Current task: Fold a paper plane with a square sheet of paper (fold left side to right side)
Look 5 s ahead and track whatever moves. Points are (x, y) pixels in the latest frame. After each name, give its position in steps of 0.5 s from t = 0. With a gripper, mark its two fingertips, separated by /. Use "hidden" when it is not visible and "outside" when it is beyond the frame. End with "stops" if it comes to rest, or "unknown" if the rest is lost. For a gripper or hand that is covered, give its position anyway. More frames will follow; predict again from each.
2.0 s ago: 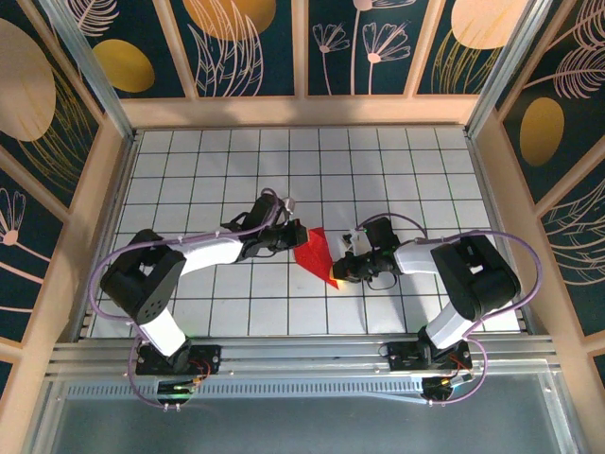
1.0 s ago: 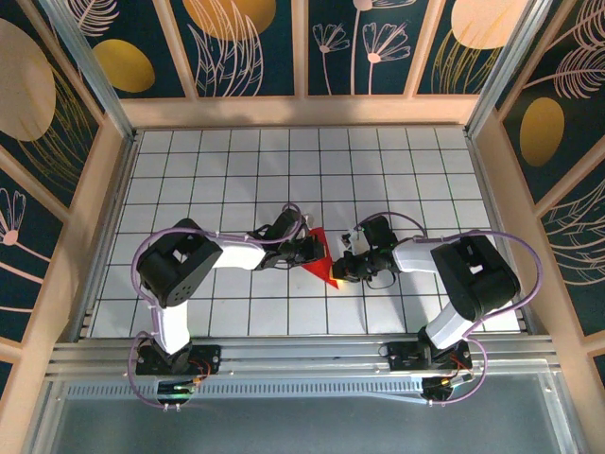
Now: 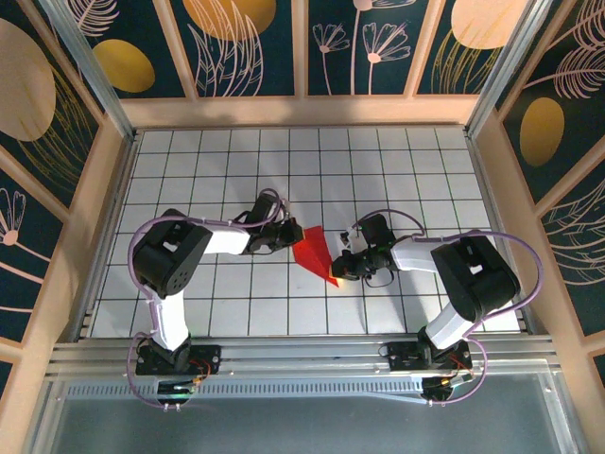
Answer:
robot's left gripper: (300, 236)/(300, 236) (280, 215)/(280, 215) (311, 240)/(311, 240) (309, 243)/(310, 243) (308, 242)/(308, 242) (308, 242)/(308, 242) (308, 242)/(308, 242) (308, 241)/(308, 241) (308, 241)/(308, 241) (308, 241)/(308, 241) (308, 237)/(311, 236)
robot's right gripper: (332, 276)/(332, 276) (332, 276)/(332, 276) (332, 275)/(332, 275) (332, 274)/(333, 274) (328, 261)/(328, 261) (318, 260)/(319, 260) (319, 259)/(319, 259) (323, 266)/(323, 266) (331, 274)/(332, 274) (340, 283)/(340, 283) (347, 266)/(352, 267)

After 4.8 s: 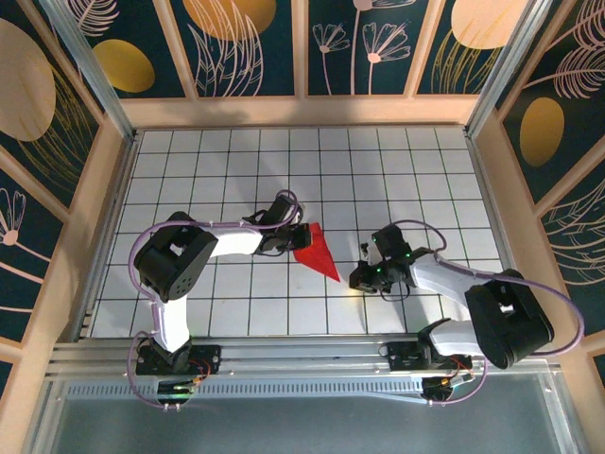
red folded paper: (313, 250) (312, 250) (312, 250) (313, 249) (324, 209) (313, 204) (310, 208) (311, 207) (308, 202) (308, 195) (311, 194)
robot's left gripper: (307, 240)/(308, 240) (299, 212)/(308, 210) (269, 229)/(281, 226) (267, 228)/(280, 225) (262, 205)/(278, 198) (295, 197)/(302, 196) (303, 199)/(307, 198) (304, 199)/(304, 199) (303, 197)/(303, 197) (303, 189)/(303, 189) (306, 188)/(306, 188)
robot's right gripper: (350, 286)/(350, 286) (335, 248)/(343, 249) (323, 244)/(328, 244) (323, 243)/(323, 243) (334, 208)/(334, 208) (330, 203)/(330, 203) (325, 206)/(325, 205) (325, 205)/(325, 205) (340, 198)/(346, 194) (349, 212)/(360, 207) (328, 237)/(333, 229)

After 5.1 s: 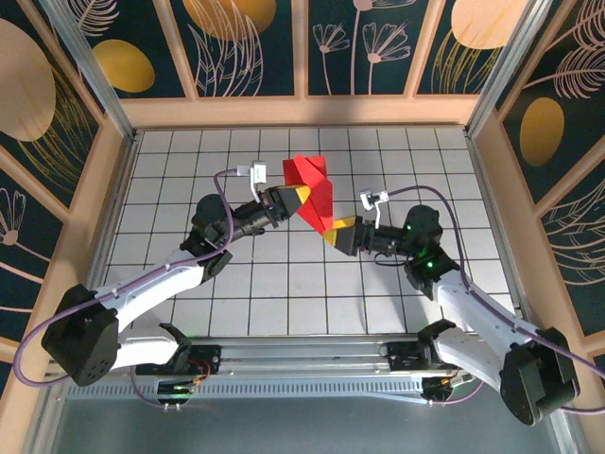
red folded paper: (312, 194) (316, 197) (316, 193) (315, 190) hidden (333, 234) stops
robot's left gripper: (308, 188)/(308, 189) (311, 191)/(311, 191) (310, 191)/(310, 191) (273, 183)/(282, 184) (212, 204)/(225, 198) (202, 209)/(216, 201) (208, 211)/(223, 203) (221, 212)/(238, 203) (270, 221)/(285, 214) (299, 226)/(312, 220) (312, 226)/(317, 223)
robot's right gripper: (325, 234)/(329, 226) (324, 215)/(327, 208) (328, 208)/(328, 207) (326, 201)/(326, 201) (322, 213)/(323, 213) (331, 239)/(331, 239) (320, 246)/(327, 240) (313, 235)/(333, 225) (354, 215)/(380, 218) (372, 214)/(393, 225) (372, 216)/(392, 227)

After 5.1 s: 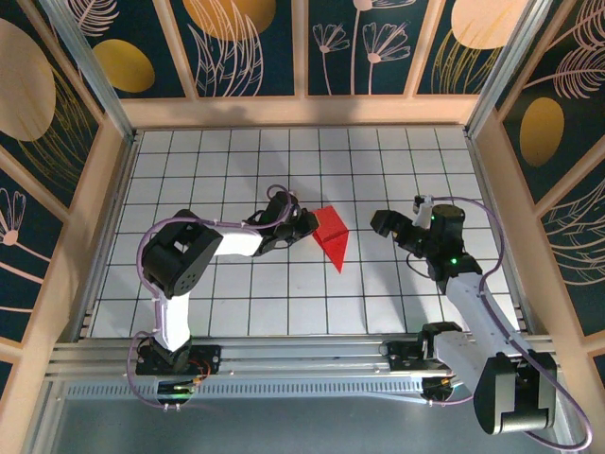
red folded paper: (331, 236) (313, 228) (308, 214) (310, 222) (311, 227) (313, 235) (314, 241) (318, 245) (321, 250) (323, 255) (324, 256)
robot's left gripper: (315, 224)/(316, 223) (308, 215)/(308, 215) (296, 206)/(296, 206) (300, 215)/(300, 215) (298, 215)/(298, 215) (298, 220)/(299, 220) (292, 224)/(298, 226) (275, 229)/(288, 232) (313, 254)/(326, 262) (320, 270)/(333, 281) (318, 271)/(323, 274)
robot's right gripper: (372, 217)/(391, 227) (367, 216)/(381, 221) (343, 224)/(355, 221) (321, 229)/(327, 223) (320, 223)/(325, 218) (322, 217)/(325, 214) (322, 216)/(323, 216) (331, 236)/(332, 236) (336, 233)/(336, 234) stops

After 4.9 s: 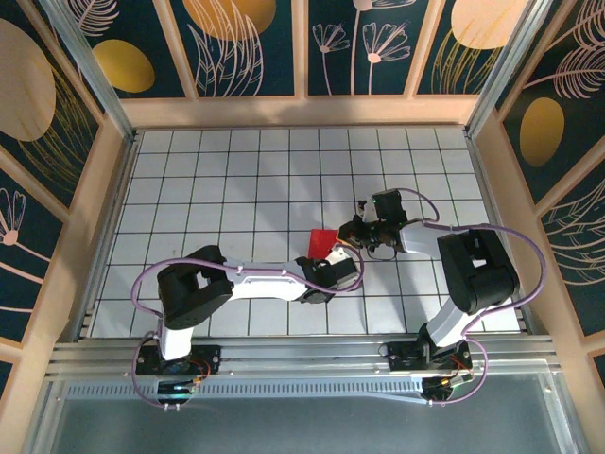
robot's left gripper: (318, 271)/(324, 276) (318, 271)/(319, 271) (322, 274)/(322, 274) (334, 271)/(334, 271) (333, 266)/(333, 266) (330, 264)/(330, 264) (331, 260)/(331, 260) (333, 258)/(333, 258) (333, 259)/(333, 259) (330, 263)/(332, 262) (319, 257)/(325, 253)
robot's right gripper: (337, 237)/(337, 237) (337, 237)/(338, 237) (371, 217)/(379, 223) (377, 228)/(386, 235) (369, 235)/(377, 241) (352, 237)/(359, 242) (342, 240)/(349, 245) (337, 238)/(344, 243) (335, 237)/(342, 242) stops

